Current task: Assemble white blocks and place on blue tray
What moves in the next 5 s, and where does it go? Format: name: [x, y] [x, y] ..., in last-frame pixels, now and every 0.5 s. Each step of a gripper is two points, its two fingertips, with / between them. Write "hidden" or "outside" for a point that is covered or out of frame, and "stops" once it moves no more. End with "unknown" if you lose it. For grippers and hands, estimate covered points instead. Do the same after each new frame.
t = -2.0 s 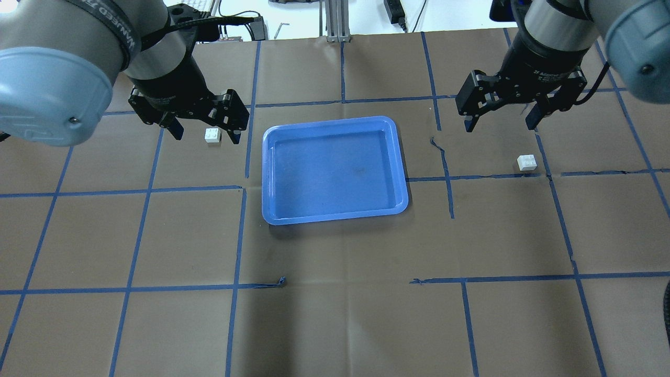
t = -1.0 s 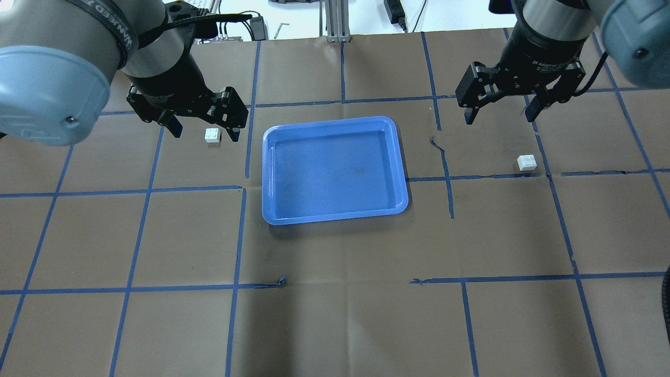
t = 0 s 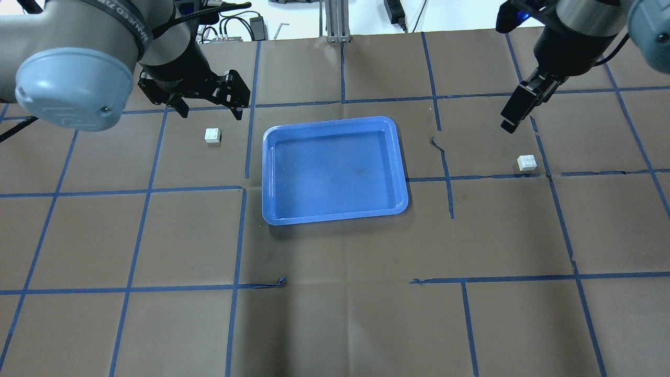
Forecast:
white block: [213, 135] [213, 135] [213, 135] [213, 135] [211, 132] [210, 129] hidden hidden hidden hidden [322, 179]
white block: [527, 162] [527, 162] [527, 162] [527, 162] [527, 162] [527, 162] [527, 162] [527, 162] [527, 162] [528, 153] [531, 137]
robot's left gripper: [188, 113]/[237, 114] [180, 98]/[221, 96] [193, 115]/[227, 115] [199, 131]/[229, 132] [198, 133]/[221, 134] [202, 130]/[215, 130] [229, 125]/[241, 128] [282, 136]/[288, 146] [315, 155]/[317, 167] [319, 168]/[320, 180] [325, 170]/[326, 184]
robot's right gripper: [506, 128]/[538, 100] [548, 121]/[558, 86] [567, 128]/[559, 93] [557, 139]/[548, 107] [547, 152]/[538, 121] [538, 161]/[529, 130] [534, 171]/[524, 140] [535, 175]/[525, 145] [535, 175]/[526, 151] [533, 166]/[529, 154] [540, 143]/[537, 130]

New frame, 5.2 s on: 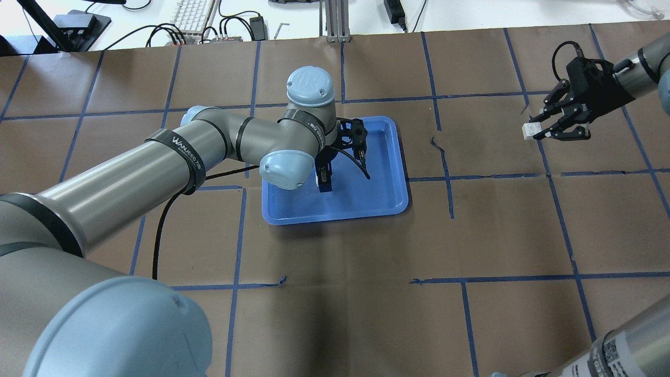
white block: [532, 130] [493, 125] [437, 127] [398, 131] [356, 157] [343, 167] [340, 171] [337, 174] stops
robot's left gripper: [325, 161]/[327, 183] [311, 134]/[317, 168] [262, 131]/[272, 170] [209, 135]/[233, 168] [181, 125]/[225, 144] [172, 131]/[224, 134] [166, 128]/[218, 128] [164, 122]/[217, 117] stops
robot's right gripper: [531, 135]/[528, 122] [496, 131]/[492, 118] [439, 134]/[436, 121] [383, 143]/[382, 131] [355, 163]/[356, 151] [343, 173]/[344, 161] [341, 178]/[341, 166] [337, 181]/[338, 169] stops

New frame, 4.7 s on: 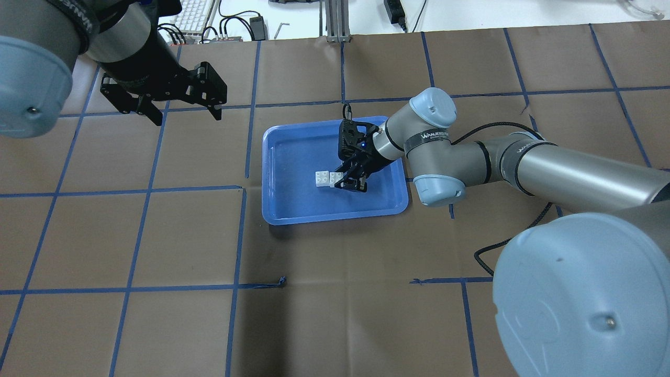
robot's right gripper: [337, 186]/[338, 173] [336, 184]/[337, 172] [336, 184]/[337, 172] [335, 184]/[336, 172] [335, 185]/[336, 173] [335, 187]/[336, 173] [335, 186]/[336, 171] [335, 185]/[337, 163] [341, 170]/[351, 140] [374, 144]/[389, 115] [419, 115]/[449, 93]

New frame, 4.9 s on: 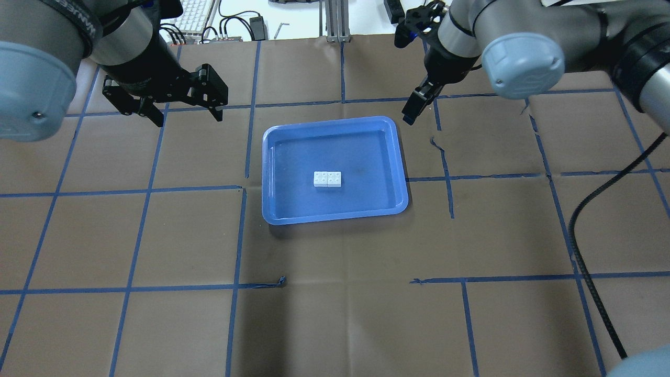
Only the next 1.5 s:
robot's right gripper: [408, 121]/[433, 96] [439, 110]/[483, 99] [455, 117]/[510, 119] [461, 118]/[518, 119]

